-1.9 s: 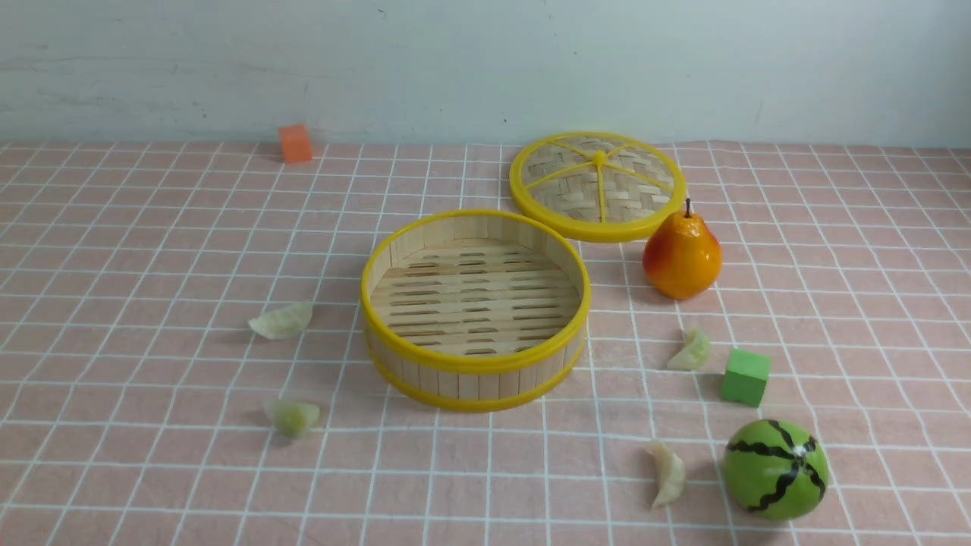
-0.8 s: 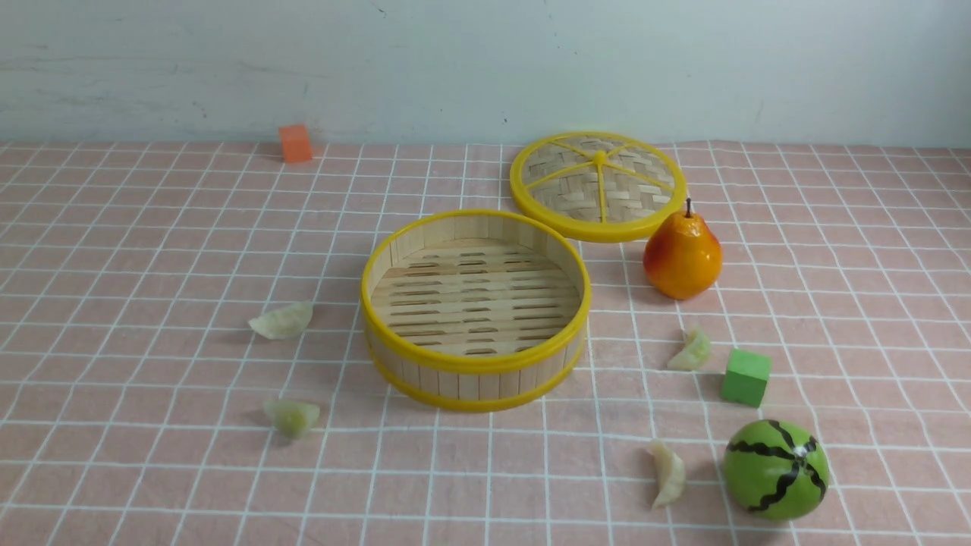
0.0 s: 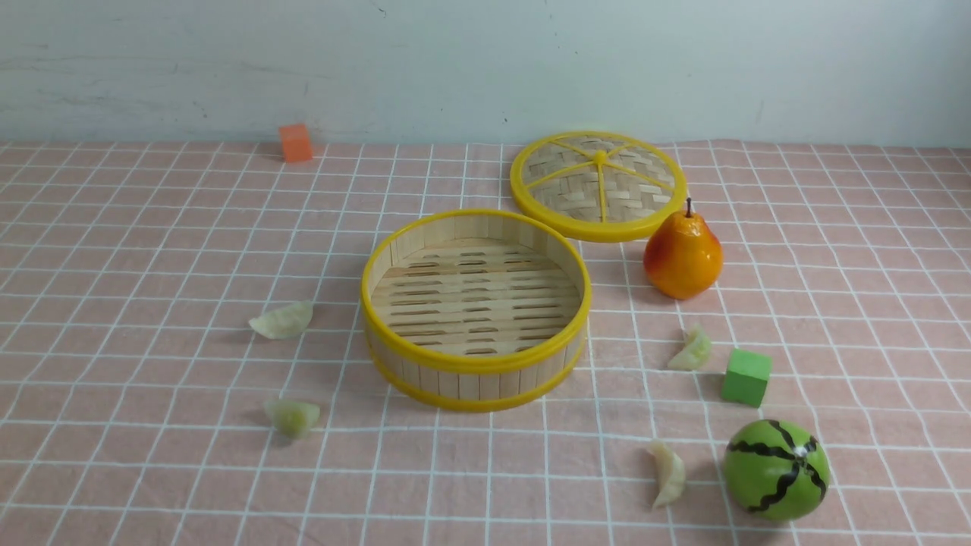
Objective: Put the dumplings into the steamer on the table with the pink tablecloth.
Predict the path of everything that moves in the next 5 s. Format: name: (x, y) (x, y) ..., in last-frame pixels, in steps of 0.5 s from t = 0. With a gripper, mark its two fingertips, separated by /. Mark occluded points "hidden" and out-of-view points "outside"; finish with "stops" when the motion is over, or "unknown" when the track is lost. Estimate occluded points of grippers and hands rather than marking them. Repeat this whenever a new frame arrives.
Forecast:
pale green dumpling: (293, 417) (293, 417) (293, 417) (293, 417) (291, 409) (302, 422) (302, 422) (305, 374) (308, 335) hidden hidden
robot's left gripper: outside outside (186, 316)/(191, 314) (289, 407)/(294, 406) (276, 424)/(340, 412) (318, 372)/(318, 372) (302, 358)/(322, 359) (293, 423)/(335, 425) (334, 286)/(365, 285) (467, 269)/(491, 276) (453, 250)/(497, 267)
robot's right gripper: outside outside (909, 477)/(911, 477) (790, 502)/(792, 501) (786, 500)/(788, 498) (785, 498)/(788, 496) (784, 497)/(788, 495) (781, 495)/(786, 492) stops

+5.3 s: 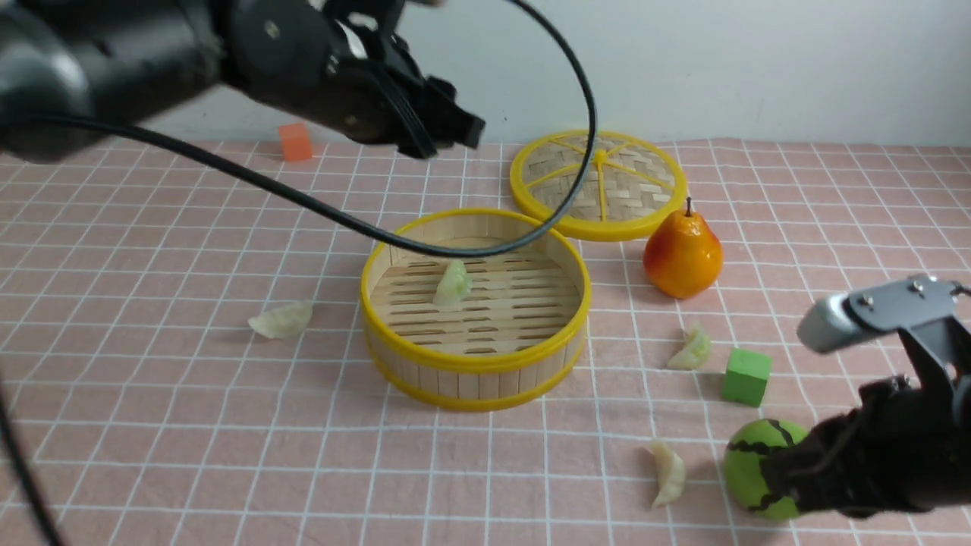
pale green dumpling: (690, 352) (696, 358) (702, 364) (622, 287) (546, 254) (517, 282) stops
white dumpling: (282, 320) (282, 320) (282, 320) (282, 320) (282, 320) (282, 320) (282, 320) (282, 320) (282, 322) (307, 294) (386, 281)
robot's left gripper: (423, 132)/(463, 146) (133, 196)/(133, 196) outside (11, 433)/(11, 433) (13, 408)/(13, 408) (26, 425)/(26, 425) (201, 289)/(201, 289) (267, 257)/(274, 257) (271, 299)/(313, 311) (271, 300)/(292, 304) (420, 276)/(443, 277)
robot's right gripper: (768, 487)/(779, 482) (682, 302)/(729, 300) (682, 349)/(713, 348) (663, 241)/(683, 239) (513, 284)/(531, 280) (496, 230)/(549, 219) (643, 157)/(689, 141) outside/(840, 540) outside/(829, 533) stops

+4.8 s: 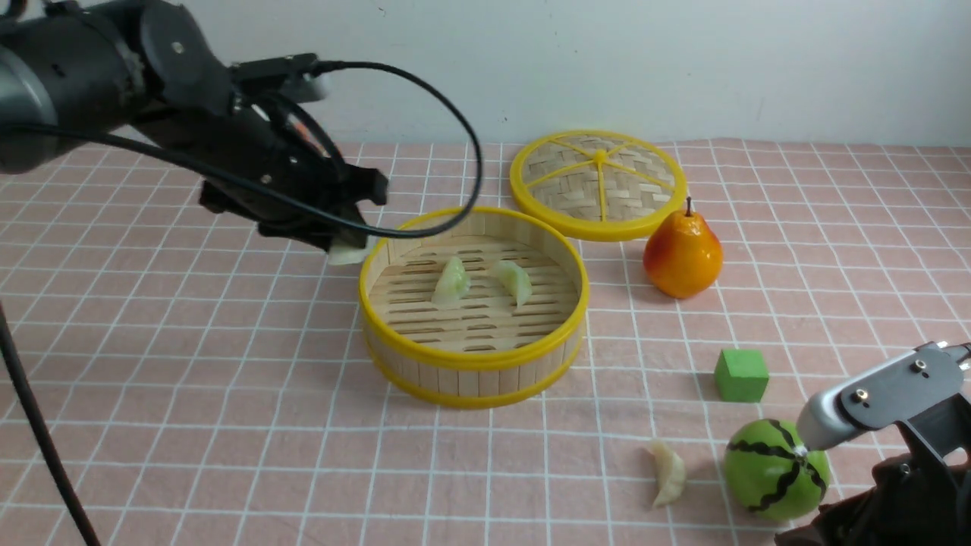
white dumpling: (347, 249) (445, 329) stops
cream dumpling: (666, 473) (666, 473) (666, 473) (667, 477) (616, 395) (564, 332) (528, 330) (492, 329) stops
toy watermelon: (775, 470) (775, 470) (773, 469) (780, 471) (842, 499) (882, 511) (867, 491) (853, 472) stops
robot's left gripper: (340, 243)/(364, 243) (437, 319)/(460, 323) (397, 206)/(430, 211) (139, 158)/(139, 158) (29, 489)/(29, 489) (59, 435)/(59, 435) stops
robot's right gripper: outside/(826, 526) outside/(826, 526) (766, 536)/(812, 512) (642, 448)/(698, 428) (649, 450)/(668, 443) (494, 295)/(511, 287) (470, 314)/(512, 295) outside (934, 354)/(935, 354) outside outside

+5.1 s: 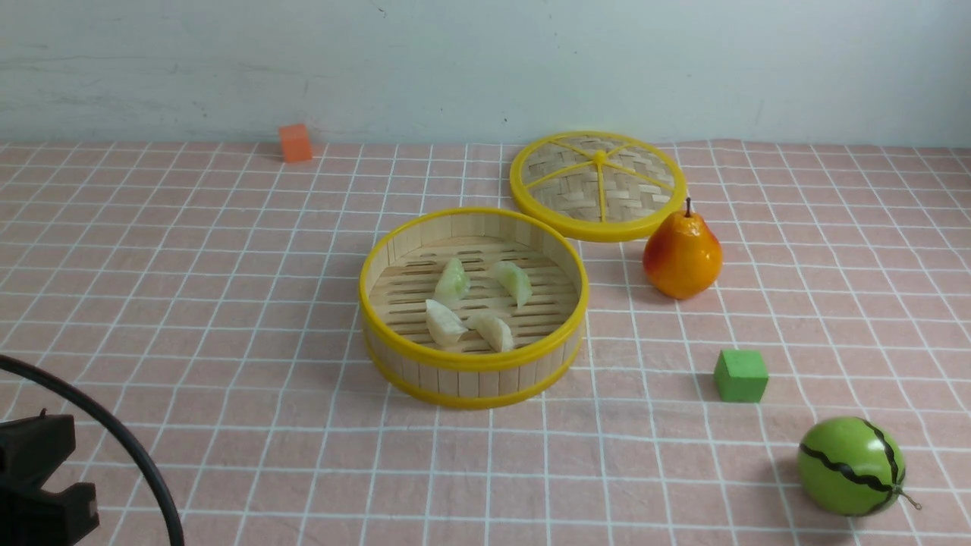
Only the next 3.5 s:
robot's left gripper: (57, 433)/(63, 433) (56, 433)/(63, 433) (56, 434)/(65, 434) outside/(4, 509) outside stops

